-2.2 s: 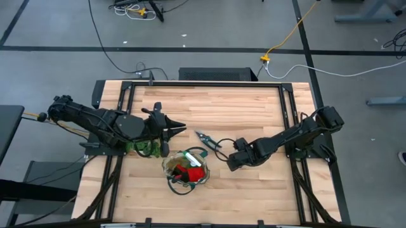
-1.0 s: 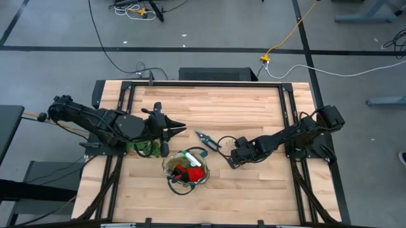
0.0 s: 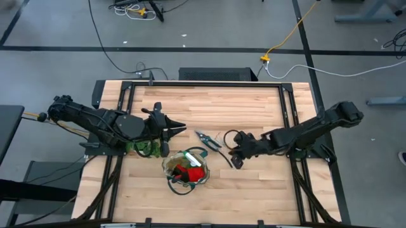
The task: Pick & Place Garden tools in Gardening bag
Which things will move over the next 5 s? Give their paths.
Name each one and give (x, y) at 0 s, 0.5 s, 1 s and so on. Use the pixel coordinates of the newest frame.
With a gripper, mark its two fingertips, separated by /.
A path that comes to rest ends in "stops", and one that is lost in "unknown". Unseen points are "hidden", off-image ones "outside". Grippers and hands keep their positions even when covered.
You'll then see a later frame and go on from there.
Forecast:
hand rake with wooden handle: (226, 144) (219, 147) (208, 153) (195, 160) (187, 164) (183, 164) (180, 163) (176, 162) (167, 163) (166, 163) (151, 161)
robot's right gripper: (229, 153)/(230, 151) (218, 159)/(218, 157) (207, 169)/(207, 167) (192, 176)/(191, 174) (187, 172)/(187, 171) (187, 172)/(187, 170) (184, 168)/(184, 166) (181, 166)/(181, 164) (179, 168)/(179, 163) (181, 169)/(181, 165) (186, 173)/(187, 170)

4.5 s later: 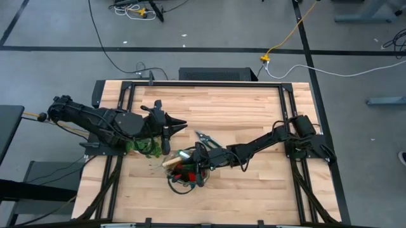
hand rake with wooden handle: (166, 163) (151, 161) (135, 158) hidden hidden hidden hidden hidden hidden hidden hidden
robot's left gripper: (187, 122)/(188, 125) (184, 131)/(185, 134) (171, 147)/(171, 150) (143, 155)/(143, 157) (138, 160)/(138, 163) (127, 166)/(127, 168) (129, 163)/(130, 168) (126, 158)/(127, 165) (124, 160)/(125, 166) (132, 159)/(133, 164) (133, 156)/(134, 161)
robot's right gripper: (181, 169)/(181, 165) (186, 173)/(187, 170) (198, 171)/(198, 169) (202, 175)/(202, 172) (212, 174)/(211, 172) stops

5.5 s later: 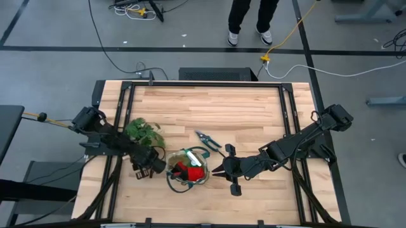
hand rake with wooden handle: hidden hidden hidden hidden (154, 169) (165, 165) (176, 161) (180, 161) (184, 163) (190, 165) (194, 167)
robot's left gripper: (133, 157)/(134, 162) (130, 152)/(131, 157) (131, 157)/(132, 159) (137, 161)/(138, 163) (133, 166)/(134, 169) (163, 158)/(164, 161) (179, 158)/(180, 161) (182, 161)/(183, 164) (182, 160)/(185, 167) (182, 159)/(185, 168) (187, 162)/(189, 170)

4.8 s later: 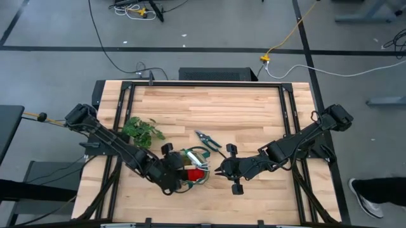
robot's left gripper: (185, 162)/(187, 170) (191, 163)/(192, 169) (192, 167)/(192, 170) (187, 161)/(188, 164) (190, 159)/(191, 163) (191, 156)/(194, 163) (187, 152)/(191, 158) stops
robot's right gripper: (216, 174)/(215, 172) (216, 174)/(215, 172) (216, 174)/(216, 172) (216, 174)/(216, 172) (216, 174)/(216, 172) (216, 174)/(216, 172) (225, 157)/(225, 155) (225, 140)/(227, 137) (220, 142)/(223, 138) (217, 144)/(219, 140) (215, 146)/(217, 142)

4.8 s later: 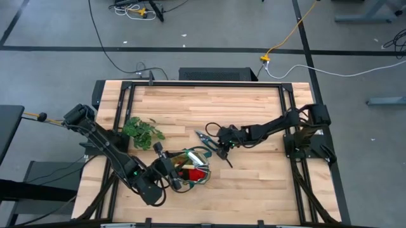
green-handled pruning shears: (209, 141) (209, 141) (207, 142) (215, 137) (216, 136) (212, 149) (207, 162) (202, 167) (198, 168) (197, 171) (200, 171)
robot's right gripper: (216, 146)/(218, 142) (215, 146)/(217, 143) (217, 145)/(217, 145) (222, 138)/(222, 137) (225, 131)/(225, 131) (219, 151)/(219, 150) (215, 165)/(215, 164) (214, 165)/(214, 165) (211, 164)/(211, 163) (203, 170)/(203, 165) (211, 169)/(212, 165)

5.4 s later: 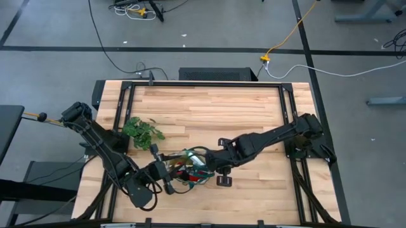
green-handled pruning shears: (201, 172) (195, 173) (188, 170) (187, 168) stops
gardening bag with green handles: (187, 168) (187, 168) (183, 167) (181, 166) stops
robot's left gripper: (182, 156)/(185, 163) (182, 156)/(185, 164) (181, 157)/(184, 165) (181, 157)/(184, 165) (182, 158)/(184, 166) (181, 156)/(184, 164) (180, 145)/(183, 152) (167, 130)/(170, 136) (159, 131)/(161, 137) (158, 136)/(158, 141) (158, 136)/(158, 142)
robot's right gripper: (217, 168)/(217, 165) (207, 170)/(208, 167) (198, 165)/(198, 162) (196, 161)/(196, 158) (194, 159)/(194, 156) (198, 157)/(198, 155) (205, 155)/(204, 152) (224, 146)/(224, 143) (240, 138)/(240, 135) (242, 140)/(242, 138) (244, 142)/(244, 140)

